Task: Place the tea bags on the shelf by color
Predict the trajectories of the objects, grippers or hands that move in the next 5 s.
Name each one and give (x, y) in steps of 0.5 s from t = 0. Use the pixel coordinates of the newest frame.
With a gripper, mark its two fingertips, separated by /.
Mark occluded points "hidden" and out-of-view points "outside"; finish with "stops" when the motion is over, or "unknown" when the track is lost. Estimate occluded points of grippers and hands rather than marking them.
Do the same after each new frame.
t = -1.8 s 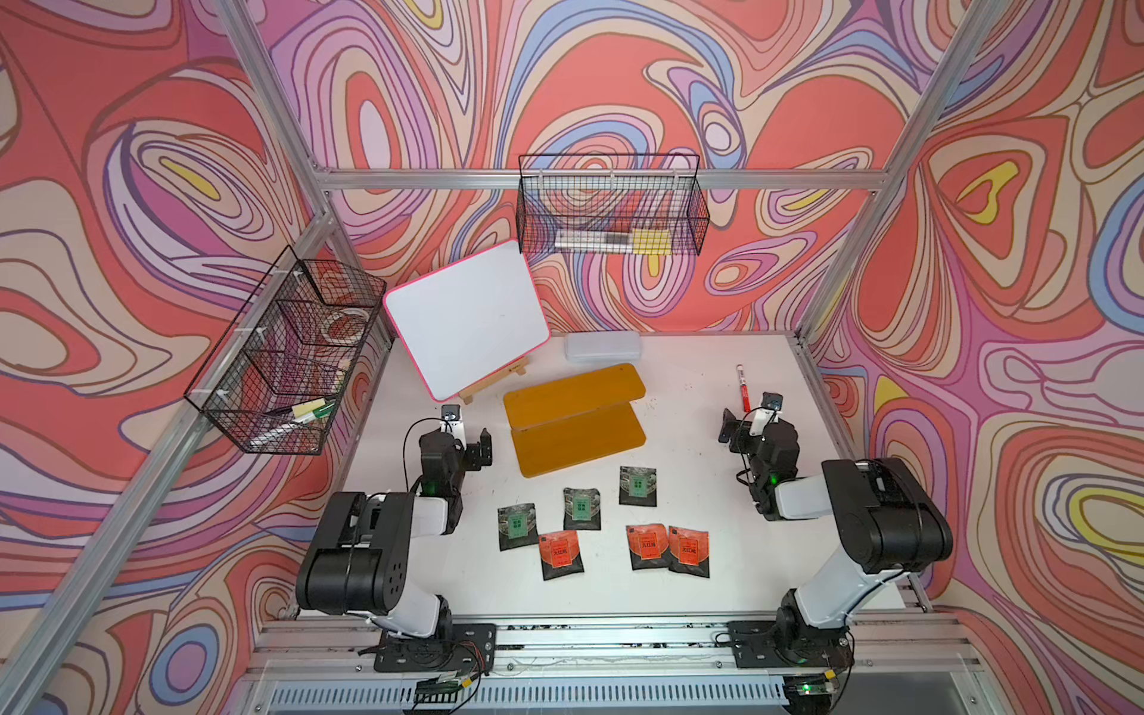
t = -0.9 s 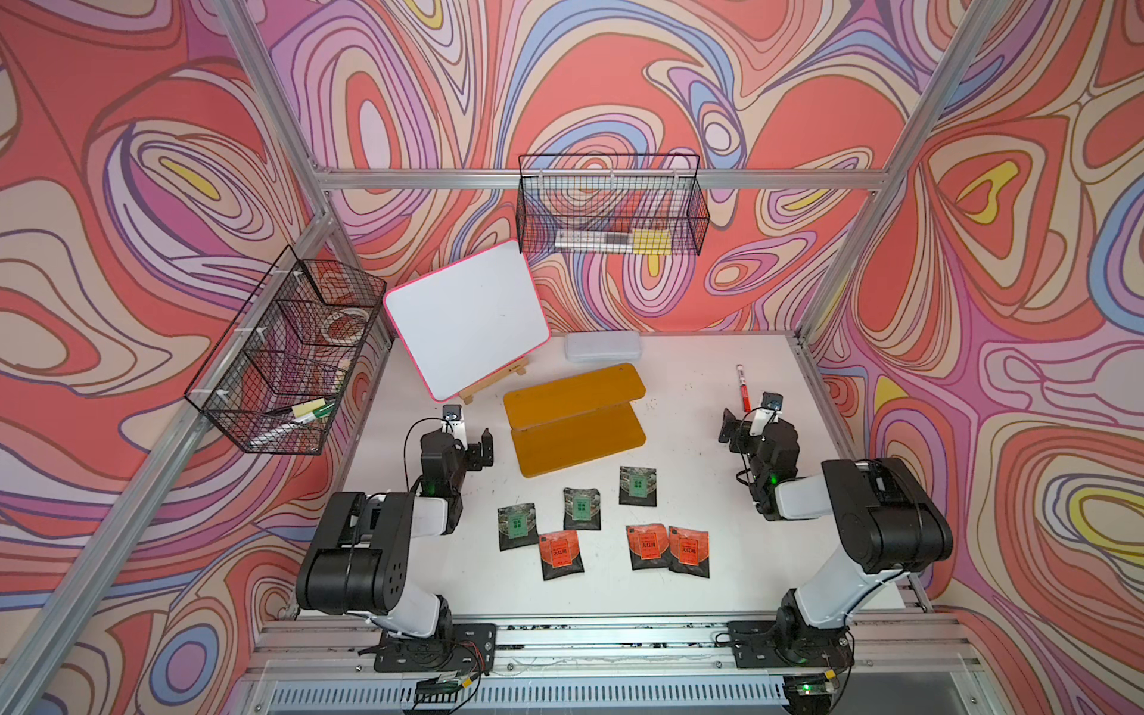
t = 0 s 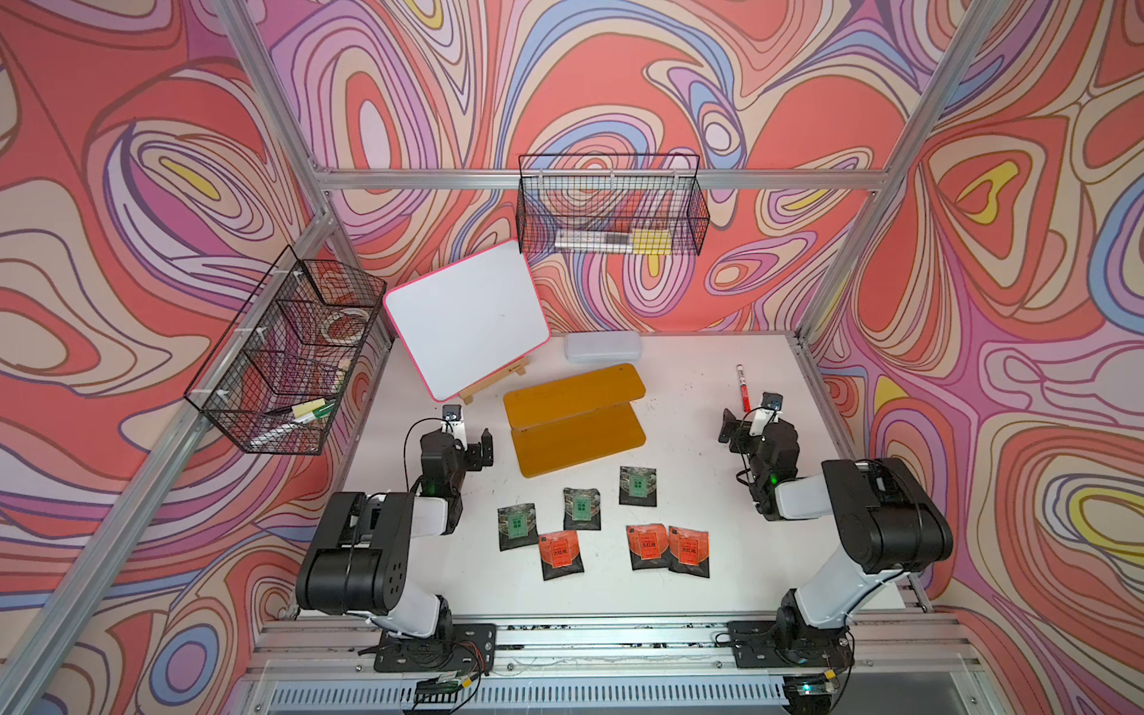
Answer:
robot's left gripper: (444, 430)/(488, 431) (433, 432)/(477, 430) (420, 431)/(465, 417) (468, 463)/(503, 449) (515, 490)/(548, 482) (538, 502)/(563, 498) (550, 502)/(571, 499) (555, 501)/(575, 499) (557, 506)/(577, 504) stops
robot's right gripper: (727, 411)/(769, 417) (728, 409)/(770, 414) (735, 381)/(778, 391) (694, 422)/(725, 433) (648, 448)/(674, 457) (638, 461)/(661, 470) (638, 463)/(660, 472) (619, 490)/(629, 492) (601, 509)/(608, 511) stops

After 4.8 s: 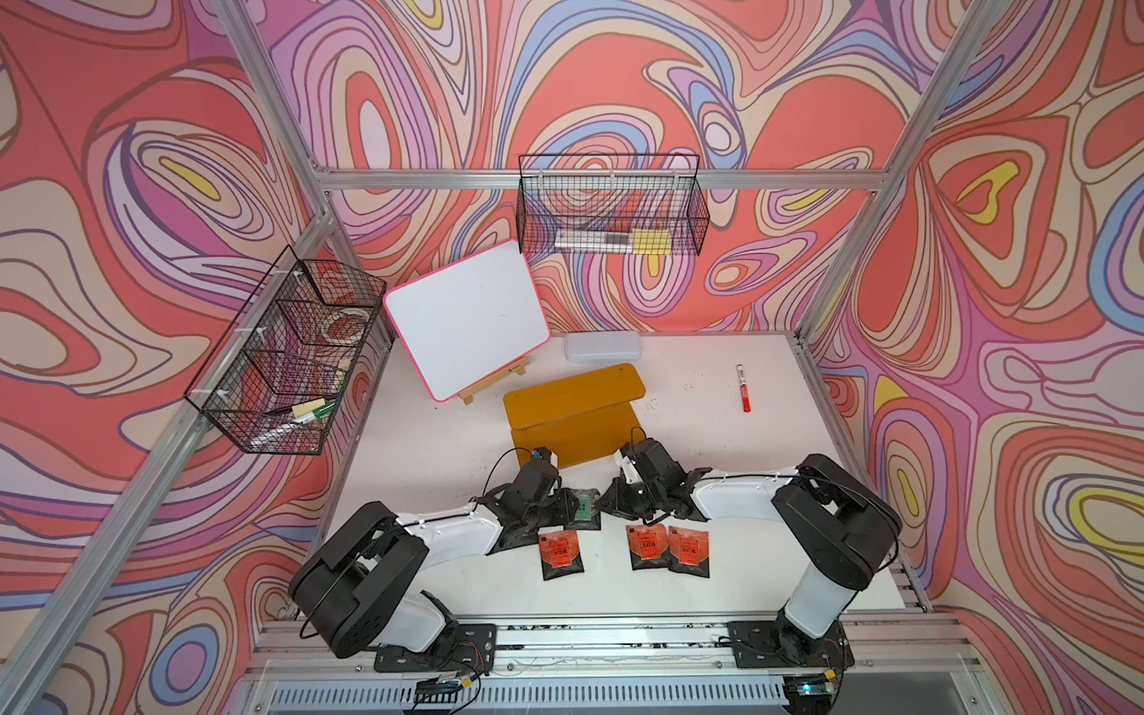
green tea bag: (581, 508) (580, 505) (580, 502) (580, 492) (582, 471) (580, 457) (583, 454) (582, 452) (576, 440) (562, 419) (545, 406)
robot's left gripper: (563, 506)/(579, 504) (566, 505)/(579, 503) (571, 501)/(573, 501) (574, 486)/(576, 486) (569, 469)/(571, 469) (566, 455)/(567, 454) (568, 452)/(569, 452) (567, 453)/(568, 452) (542, 458)/(561, 446) (500, 464)/(536, 449) (480, 469)/(520, 455)
robot's right gripper: (597, 506)/(602, 508) (594, 501)/(599, 502) (592, 499)/(599, 501) (593, 487)/(611, 489) (607, 474)/(621, 473) (608, 469)/(614, 471) (600, 456)/(602, 457) (598, 452)/(598, 452) (592, 437)/(592, 437) (578, 411)/(578, 412) (558, 400)/(558, 401)

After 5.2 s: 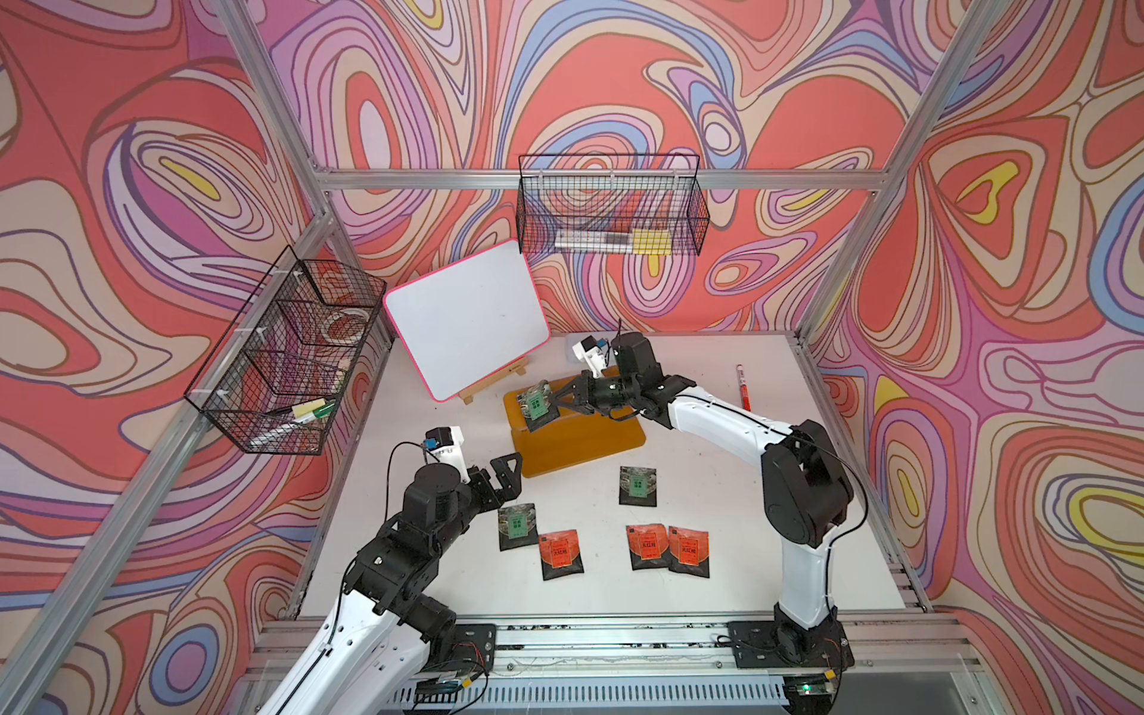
robot's left gripper: (479, 469)/(520, 456) (478, 469)/(518, 456) (477, 472)/(518, 459) (477, 472)/(518, 459) (481, 473)/(521, 461) (516, 483)/(552, 473) (557, 494)/(594, 489) (589, 488)/(620, 484) (611, 493)/(638, 490) (623, 499)/(648, 496) (625, 500)/(650, 497)
robot's right gripper: (550, 399)/(550, 400) (540, 395)/(541, 396) (540, 397)/(541, 398) (540, 398)/(544, 400) (549, 394)/(560, 398) (602, 418)/(616, 420) (645, 469)/(660, 472) (655, 483)/(668, 489) stops

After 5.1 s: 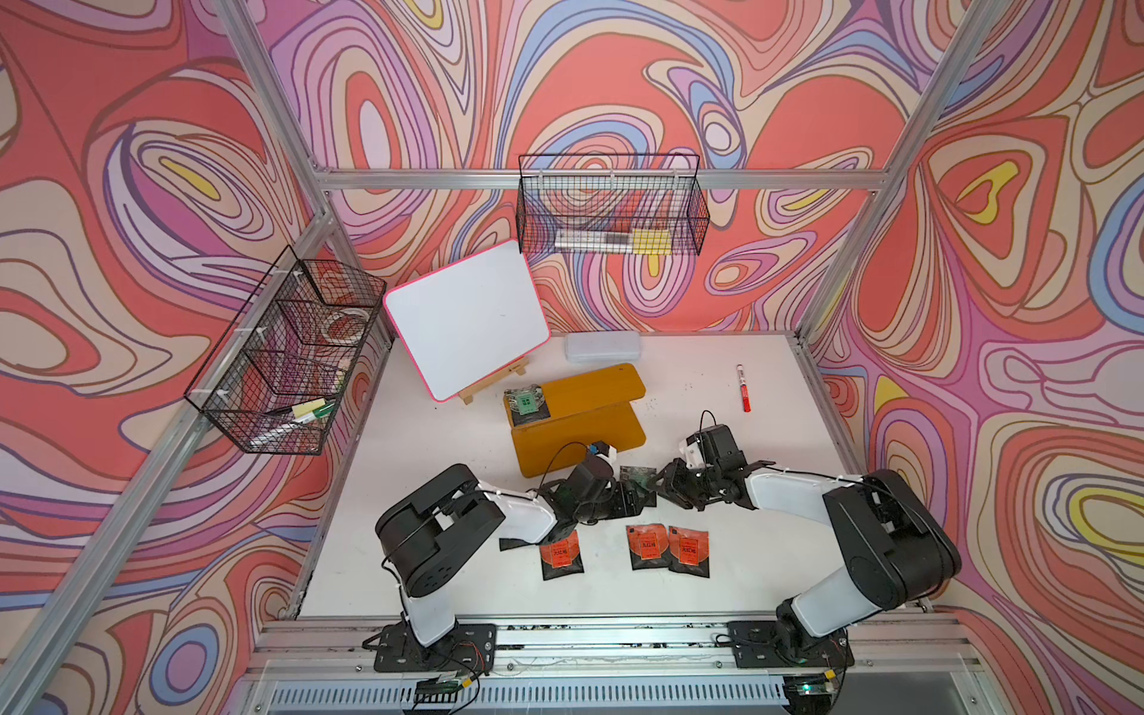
green tea bag: (636, 486) (635, 485) (635, 484) (633, 484) (631, 483) (631, 483) (631, 472) (637, 435) (620, 406) (594, 393) (572, 391)
robot's left gripper: (625, 501)/(650, 497) (625, 501)/(650, 496) (624, 500)/(650, 496) (624, 500)/(650, 496) (625, 500)/(650, 496) (623, 499)/(650, 494) (606, 480)/(636, 474) (581, 472)/(616, 468) (535, 473)/(577, 470) (497, 480)/(542, 474) (487, 486)/(533, 480)
robot's right gripper: (649, 485)/(659, 493) (644, 483)/(653, 491) (648, 476)/(658, 483) (641, 473)/(650, 480) (641, 481)/(647, 487) (642, 486)/(643, 487) (646, 470)/(647, 470) (651, 435)/(652, 435) (632, 401)/(633, 402) (604, 388)/(604, 388) (581, 385)/(582, 386)

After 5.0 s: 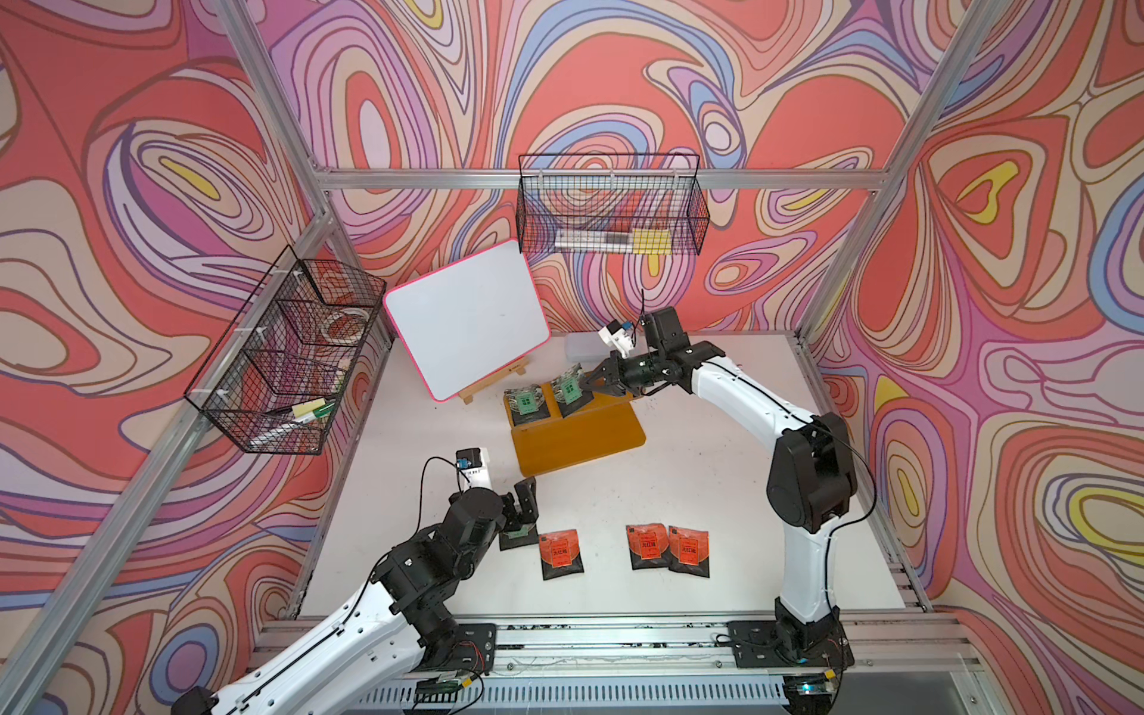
robot's left gripper: (487, 486)/(533, 480) (487, 489)/(533, 482) (486, 490)/(532, 483) (486, 490)/(532, 484) (486, 491)/(532, 484) (486, 491)/(532, 484) (486, 498)/(532, 491) (494, 523)/(538, 513) (500, 531)/(542, 518) stops
robot's right gripper: (581, 385)/(582, 386) (577, 384)/(578, 385) (575, 385)/(576, 386) (575, 388)/(579, 391) (576, 385)/(582, 388) (581, 388)/(587, 392) (595, 390)/(604, 393) (627, 424)/(637, 427) (626, 462)/(636, 464) (600, 491)/(611, 494) (580, 502)/(590, 506)

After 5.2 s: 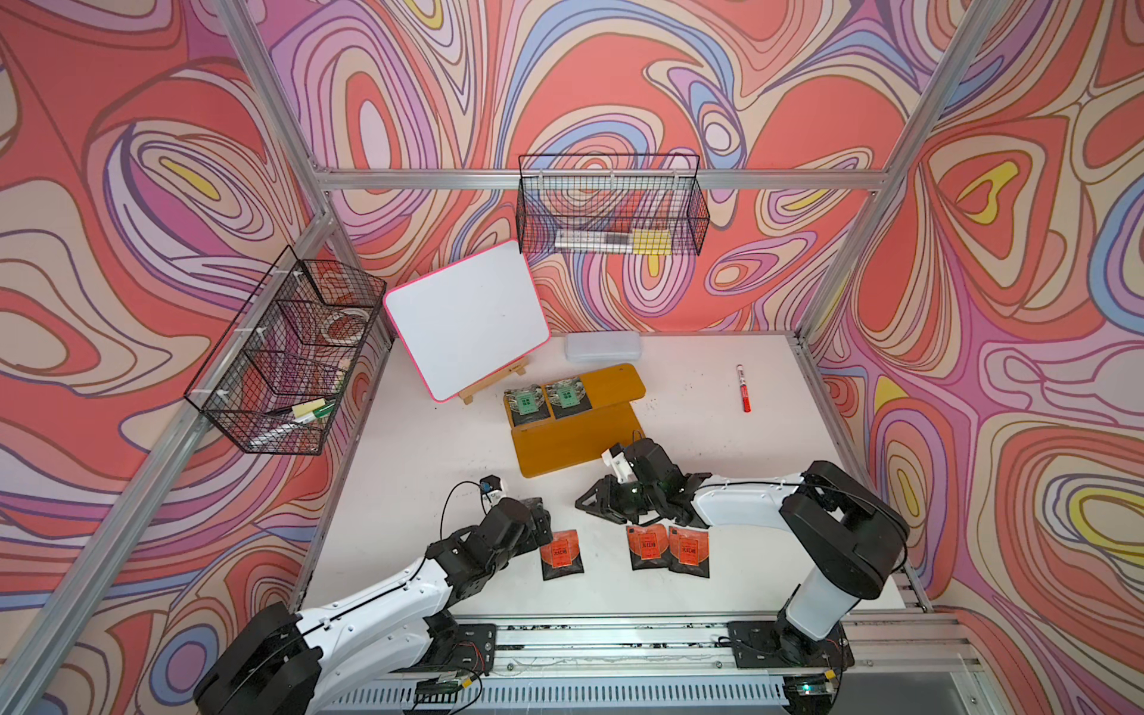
green tea bag: (527, 520) (534, 517) (536, 515) (538, 513) (538, 511) (538, 511) (549, 505) (561, 498) (600, 458) (624, 420) (625, 396)
robot's left gripper: (508, 530)/(548, 515) (516, 528)/(554, 514) (518, 527)/(555, 514) (520, 527)/(557, 513) (522, 526)/(558, 512) (522, 526)/(558, 512) (510, 522)/(548, 508) (493, 521)/(533, 508) (496, 518)/(537, 509) (511, 507)/(551, 505) (515, 504)/(555, 503)
robot's right gripper: (577, 505)/(586, 510) (571, 512)/(579, 518) (563, 512)/(570, 517) (553, 514)/(560, 519) (550, 514)/(555, 518) (551, 514)/(551, 515) (553, 509)/(554, 510) (570, 498)/(570, 499) (614, 461)/(615, 461) (641, 421)/(642, 422) (640, 396)/(640, 396)

